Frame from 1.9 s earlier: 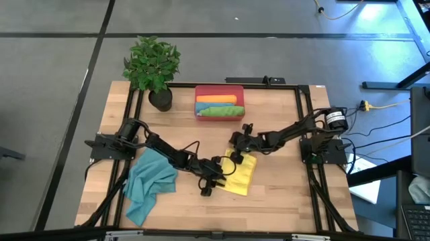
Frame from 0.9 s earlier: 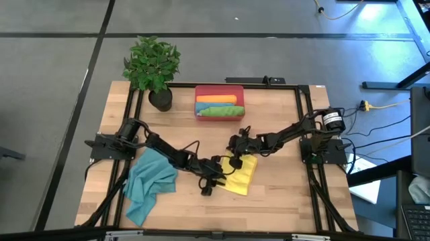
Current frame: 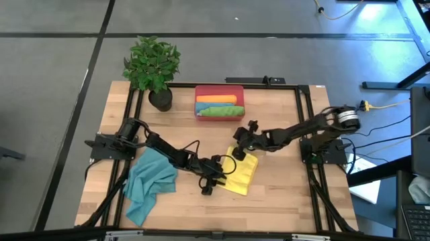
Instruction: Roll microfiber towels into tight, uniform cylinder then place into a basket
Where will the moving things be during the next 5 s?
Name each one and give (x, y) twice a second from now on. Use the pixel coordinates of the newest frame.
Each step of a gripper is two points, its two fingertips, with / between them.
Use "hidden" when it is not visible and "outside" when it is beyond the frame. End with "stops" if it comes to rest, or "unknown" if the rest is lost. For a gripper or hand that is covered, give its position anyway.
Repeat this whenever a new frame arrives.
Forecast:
robot's left gripper: (225, 180)/(224, 185) (228, 179)/(226, 184) (234, 165)/(232, 174) (237, 155)/(236, 163) (225, 159)/(223, 169) (211, 166)/(207, 177) (208, 153)/(206, 164) (209, 146)/(208, 157) (209, 147)/(208, 157) (213, 147)/(212, 157) (214, 148)/(214, 158)
robot's right gripper: (233, 138)/(233, 138) (238, 143)/(239, 142) (242, 153)/(242, 152) (243, 162)/(243, 162) (239, 172)/(239, 170) (235, 180)/(234, 175) (237, 193)/(235, 182) (237, 193)/(236, 183) (243, 201)/(240, 191) (248, 196)/(246, 187) (246, 196)/(245, 189)

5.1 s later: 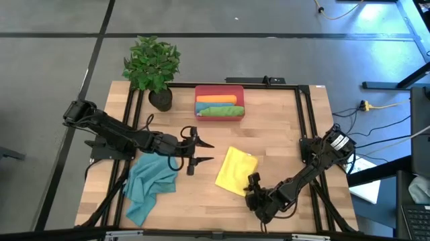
yellow microfiber towel: (236, 171) (238, 169) (241, 165) (243, 163) (243, 163) (238, 164) (236, 171) stops
robot's left gripper: (214, 148)/(214, 158) (215, 155)/(214, 164) (220, 173)/(216, 181) (228, 174)/(225, 181) (227, 171)/(225, 176) (221, 177)/(221, 177) (223, 182)/(223, 182) (223, 183)/(223, 183) (223, 180)/(223, 180) stops
robot's right gripper: (246, 195)/(245, 189) (244, 189)/(244, 189) (246, 184)/(246, 184) (249, 182)/(249, 182) (248, 183)/(248, 183) (248, 184)/(248, 184) (244, 198)/(244, 187) (243, 195)/(244, 184) (242, 188)/(243, 182) (237, 186)/(238, 183) (239, 181)/(239, 181)

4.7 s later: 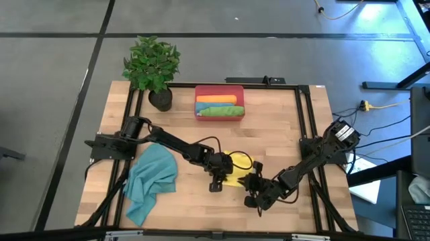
robot's right gripper: (238, 182)/(238, 180) (239, 181)/(239, 181) (240, 180)/(240, 180) (240, 180)/(240, 180) (240, 181)/(240, 180) (242, 175)/(243, 174) (245, 187)/(245, 186) (241, 190)/(241, 189) (236, 195)/(236, 194) (237, 183)/(237, 182) (238, 180)/(239, 179)

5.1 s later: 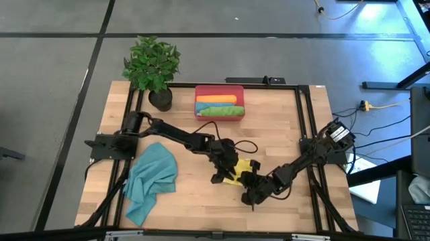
yellow microfiber towel: (239, 173) (239, 171) (239, 171) (240, 171) (239, 176) (238, 180) stops
robot's left gripper: (235, 177)/(234, 181) (231, 181)/(227, 185) (230, 174)/(226, 177) (229, 172)/(228, 173) (226, 178)/(226, 178) (226, 185)/(226, 185) (223, 185)/(223, 185) (224, 184)/(224, 184) (228, 182)/(227, 184) (233, 171)/(230, 177) (229, 185)/(225, 189)
robot's right gripper: (239, 180)/(239, 179) (239, 179)/(239, 179) (238, 179)/(238, 179) (238, 180)/(238, 180) (239, 179)/(239, 178) (243, 186)/(243, 184) (241, 191)/(241, 190) (238, 188)/(238, 187) stops

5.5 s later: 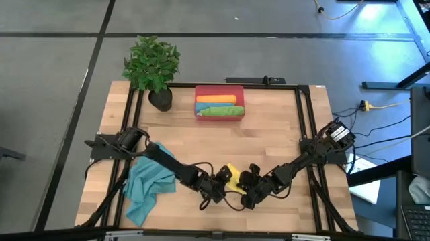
yellow microfiber towel: (237, 179) (237, 176) (240, 182) (242, 187) (242, 181) (241, 175) stops
robot's left gripper: (230, 180)/(226, 184) (228, 179)/(228, 180) (228, 187)/(228, 187) (229, 185)/(229, 185) (227, 183)/(227, 183) (229, 178)/(229, 178) (230, 180)/(230, 180) (231, 179)/(231, 179) (231, 180)/(231, 180) (231, 179)/(230, 180) (233, 170)/(231, 174)
robot's right gripper: (240, 185)/(240, 185) (240, 183)/(240, 182) (246, 178)/(247, 177) (249, 184)/(249, 183) (244, 190)/(245, 188) (241, 186)/(241, 185) (240, 193)/(240, 184) (244, 189)/(243, 179) (246, 182)/(246, 176) stops

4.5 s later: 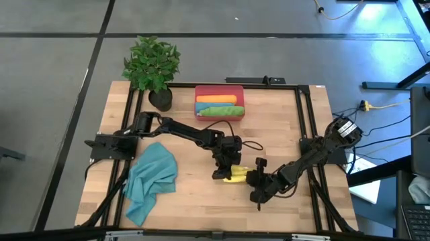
robot's left gripper: (231, 179)/(230, 181) (232, 169)/(231, 173) (233, 174)/(230, 177) (235, 171)/(232, 175) (237, 170)/(232, 176) (238, 164)/(232, 169) (237, 164)/(236, 165) (233, 165)/(232, 165) stops
robot's right gripper: (246, 179)/(246, 178) (245, 178)/(245, 177) (246, 176)/(246, 175) (247, 174)/(248, 173) (248, 174)/(248, 173) (247, 174)/(248, 174) (247, 176)/(248, 174) (251, 173)/(252, 169) (245, 178)/(245, 171) (241, 179)/(242, 165) (244, 175)/(246, 162)

